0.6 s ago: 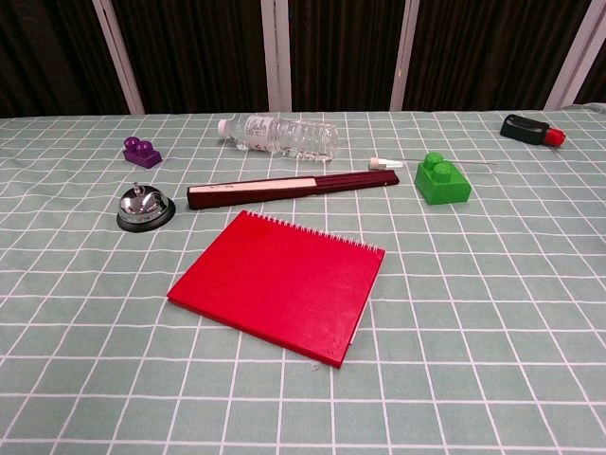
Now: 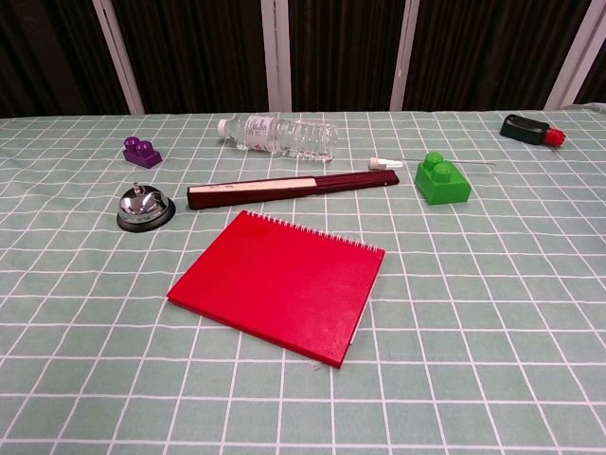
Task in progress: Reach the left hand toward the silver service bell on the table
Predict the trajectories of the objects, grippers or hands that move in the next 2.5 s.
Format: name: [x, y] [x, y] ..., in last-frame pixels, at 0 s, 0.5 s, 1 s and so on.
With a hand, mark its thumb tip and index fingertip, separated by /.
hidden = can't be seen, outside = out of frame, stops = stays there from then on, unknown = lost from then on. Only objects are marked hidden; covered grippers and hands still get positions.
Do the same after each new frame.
left robot hand: outside outside outside [86, 211]/[130, 169] [110, 227]/[149, 183] [114, 209]/[152, 140]

